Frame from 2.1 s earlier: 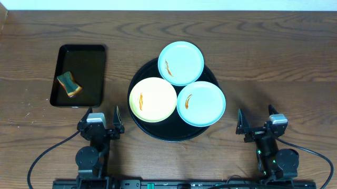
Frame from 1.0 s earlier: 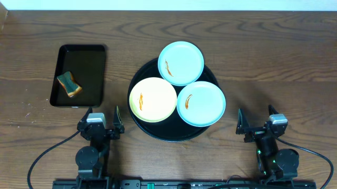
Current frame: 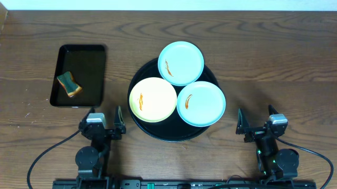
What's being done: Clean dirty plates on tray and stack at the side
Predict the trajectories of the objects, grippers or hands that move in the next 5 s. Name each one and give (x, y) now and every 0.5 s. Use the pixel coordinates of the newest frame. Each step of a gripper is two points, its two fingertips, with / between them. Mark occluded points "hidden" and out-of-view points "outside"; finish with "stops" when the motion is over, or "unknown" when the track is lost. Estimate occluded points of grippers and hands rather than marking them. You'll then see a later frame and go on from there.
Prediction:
robot's left gripper: (93, 109)/(117, 108) (110, 102)/(133, 109) (90, 97)/(115, 97) (85, 85)/(110, 83) (59, 88)/(82, 79) (52, 87)/(70, 74) (61, 94)/(76, 81) (70, 90)/(73, 88) (64, 91)/(76, 82) (63, 84)/(69, 80) (60, 90)/(73, 80)

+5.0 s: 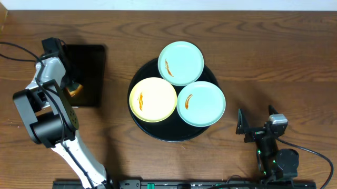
green and orange sponge: (71, 85) (71, 85) (71, 85) (71, 85) (72, 84) (72, 83) (73, 84) (73, 84) (72, 82) (70, 77) (69, 65)
robot's left gripper: (60, 90)/(73, 80) (69, 92)/(74, 88) (64, 96)/(78, 85) (67, 85)/(69, 84) (63, 95)/(78, 83) (76, 91)/(77, 90) (62, 93)/(77, 82) (64, 94)/(76, 84) (71, 90)/(75, 87) (68, 82)/(69, 81) (66, 68)/(66, 68)

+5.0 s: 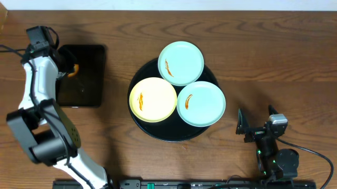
green and orange sponge: (69, 65) (72, 58) (74, 51) (74, 55) (76, 59) (82, 53) (76, 55) (56, 34) (50, 26) (43, 18) (44, 22)
robot's left gripper: (66, 68)/(66, 68) (80, 63)/(81, 62) (75, 49)/(75, 48) (73, 61)/(74, 60) (74, 63)/(75, 62) (80, 56)/(81, 55) (73, 57)/(74, 56) (57, 38)/(58, 37) (76, 63)/(76, 62) (44, 22)/(44, 21) (67, 66)/(68, 65)

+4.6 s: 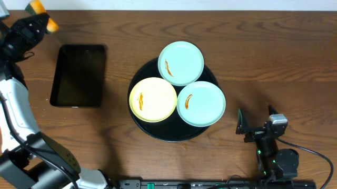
green and orange sponge: (42, 17) (44, 23) (46, 29) (51, 34) (57, 39) (60, 41) (58, 40) (55, 33) (49, 22) (54, 28) (66, 43)
robot's left gripper: (43, 19)/(43, 18) (67, 63)/(68, 63) (39, 22)/(39, 22) (71, 67)/(71, 66) (45, 25)/(46, 24) (77, 66)/(77, 65) (53, 35)/(54, 34) (75, 65)/(75, 64) (48, 24)/(49, 24) (53, 31)/(54, 30) (66, 45)/(67, 45)

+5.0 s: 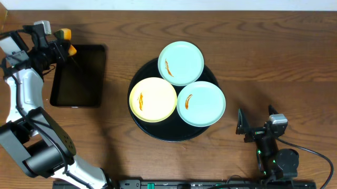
green and orange sponge: (66, 43) (57, 34) (49, 26) (55, 34) (71, 53) (70, 56) (67, 55) (58, 41) (49, 27) (62, 48) (63, 54)
robot's left gripper: (66, 45)/(67, 45) (54, 21)/(55, 21) (72, 49)/(73, 49) (40, 17)/(41, 17) (63, 41)/(63, 41) (48, 29)/(49, 29) (57, 46)/(58, 46) (55, 42)/(56, 42) (55, 41)/(56, 41) (71, 64)/(72, 64) (42, 34)/(43, 34)

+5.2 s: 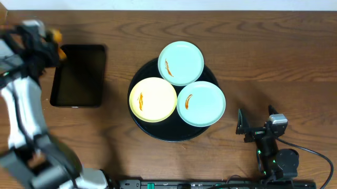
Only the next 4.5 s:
green and orange sponge: (56, 45) (51, 37) (98, 62) (149, 93) (146, 100) stops
robot's left gripper: (54, 49)/(55, 49) (43, 38)/(45, 39) (100, 64)/(101, 64) (151, 97)/(152, 97) (140, 102)/(157, 101) (126, 80)/(147, 80) (122, 86)/(143, 85) (102, 91)/(122, 85) stops
robot's right gripper: (241, 109)/(269, 106) (241, 109)/(268, 106) (241, 109)/(269, 106) (241, 109)/(268, 106) (241, 109)/(269, 106) (241, 109)/(268, 106) (242, 109)/(269, 106) (244, 110)/(271, 98) (227, 83)/(252, 63) (172, 59)/(188, 42)

